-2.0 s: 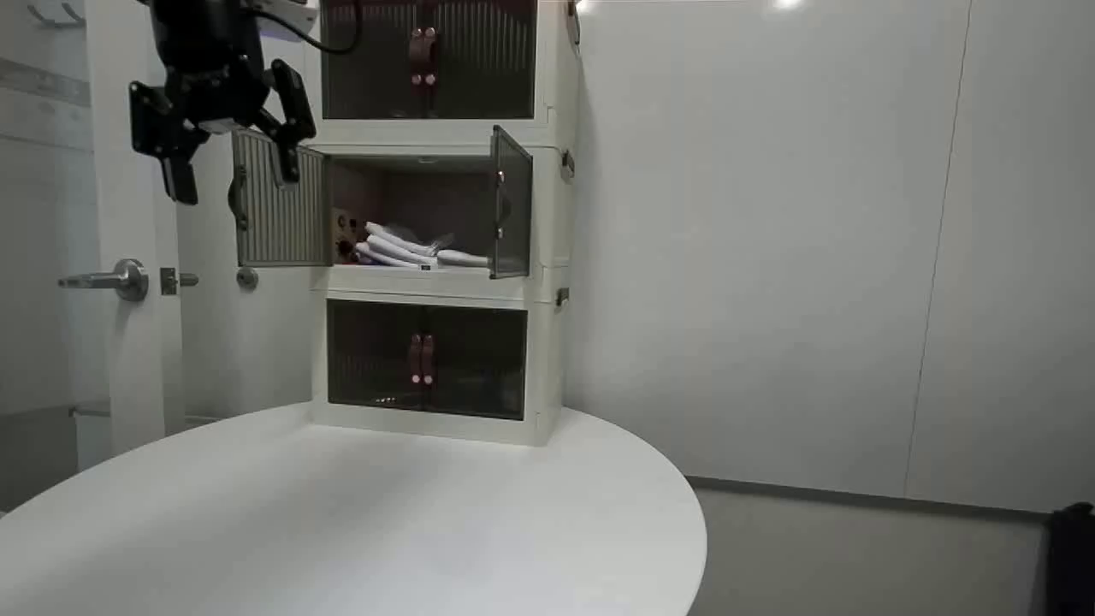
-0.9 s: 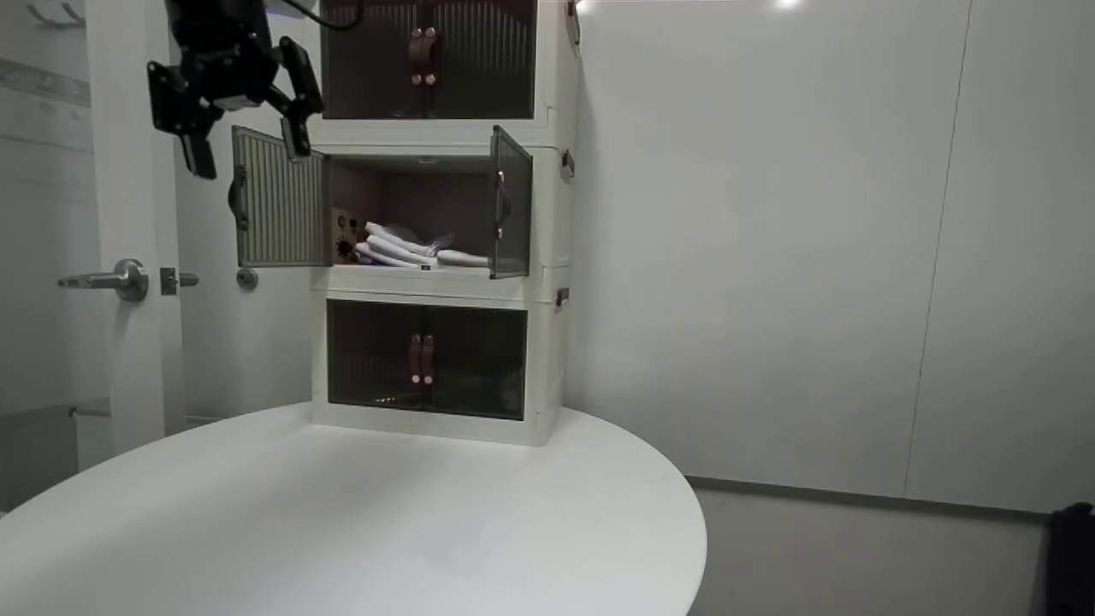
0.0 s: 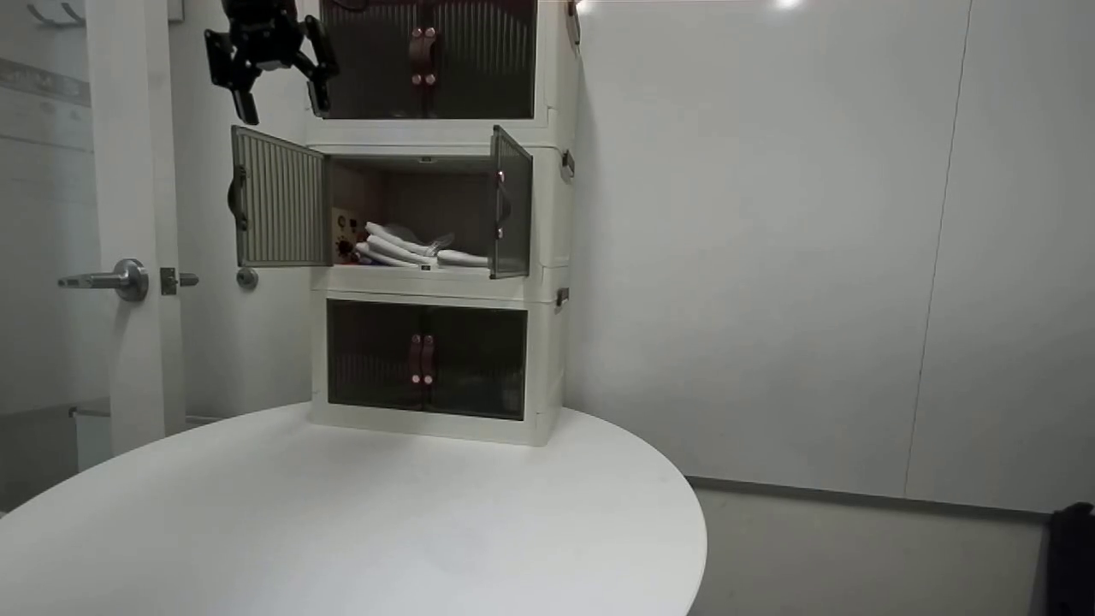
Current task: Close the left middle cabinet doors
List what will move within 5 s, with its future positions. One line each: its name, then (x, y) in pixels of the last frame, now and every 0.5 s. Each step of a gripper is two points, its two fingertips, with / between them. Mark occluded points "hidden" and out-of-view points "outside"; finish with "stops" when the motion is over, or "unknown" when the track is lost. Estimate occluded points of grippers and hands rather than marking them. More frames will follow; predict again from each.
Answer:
ribbed translucent cabinet door: (282, 204) (282, 204) (282, 204) (282, 204) (288, 204) (304, 204) (326, 205) (348, 207) (354, 207) stops
gripper: (322, 117)/(258, 126) (300, 128)/(239, 134) (274, 122)/(212, 127) (273, 129)/(219, 132) (293, 142)/(254, 150) (330, 143)/(304, 164) (355, 113)/(340, 141) (340, 118)/(314, 142) (367, 131)/(323, 149) (366, 150)/(322, 162) (380, 166)/(340, 174)

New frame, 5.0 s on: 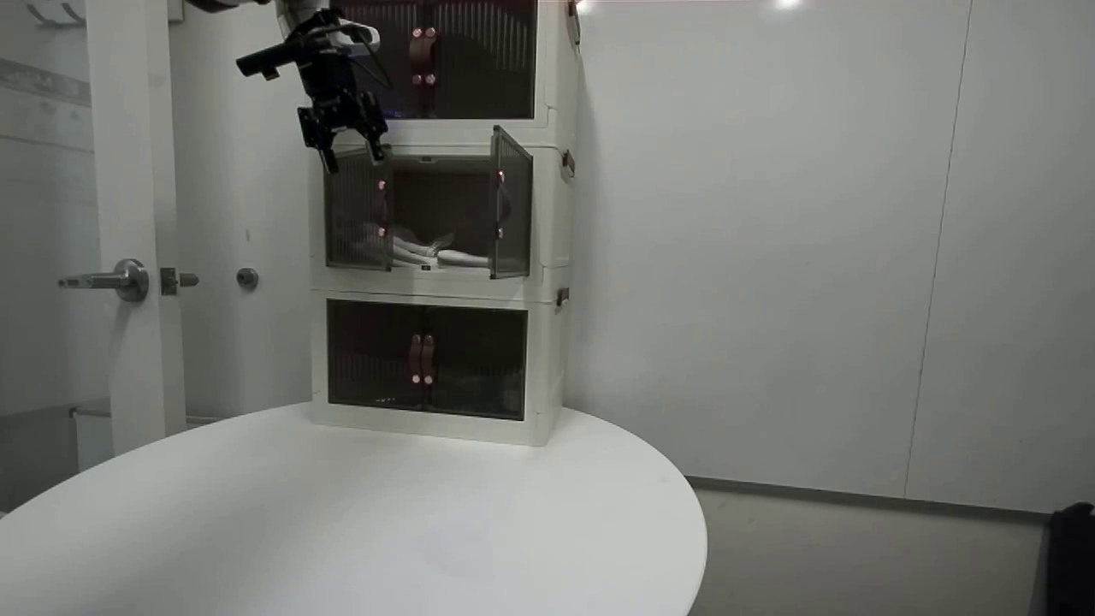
gripper: (380, 166)/(340, 174) (416, 180)/(379, 190) (413, 177)/(375, 187) (406, 183)/(361, 191) (426, 189)/(379, 197) (444, 190)/(399, 198) (448, 209)/(405, 218) (448, 224)/(407, 234) (448, 221)/(407, 232) (451, 215)/(411, 225) (454, 231)/(414, 241)

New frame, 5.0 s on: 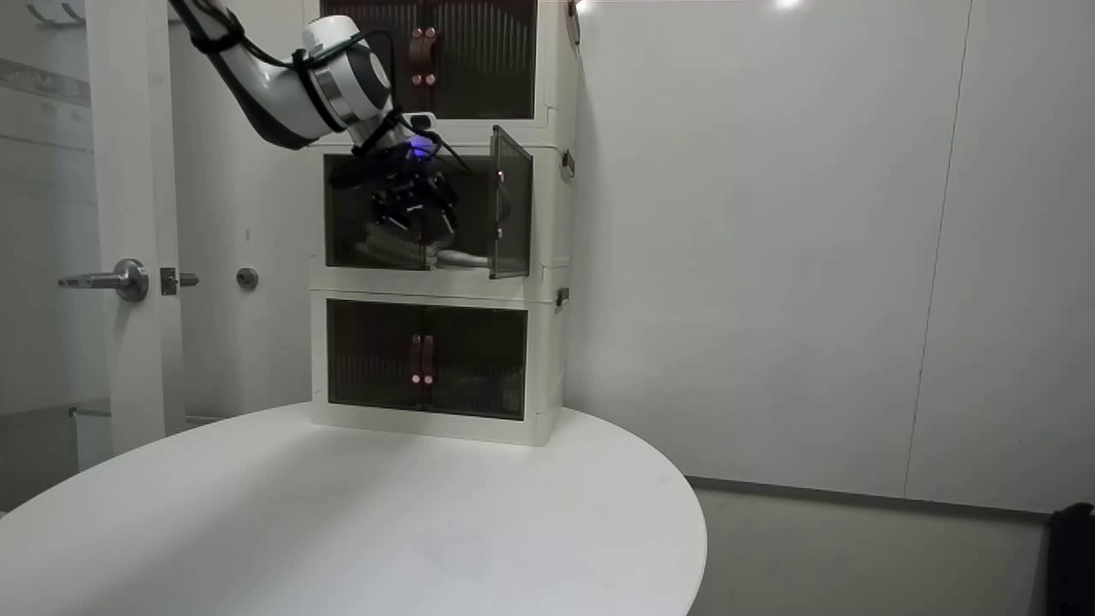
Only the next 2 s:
gripper: (454, 231)/(414, 241) (453, 223)/(412, 235) (427, 214)/(377, 227) (358, 213)/(291, 218) (265, 193)/(184, 200)

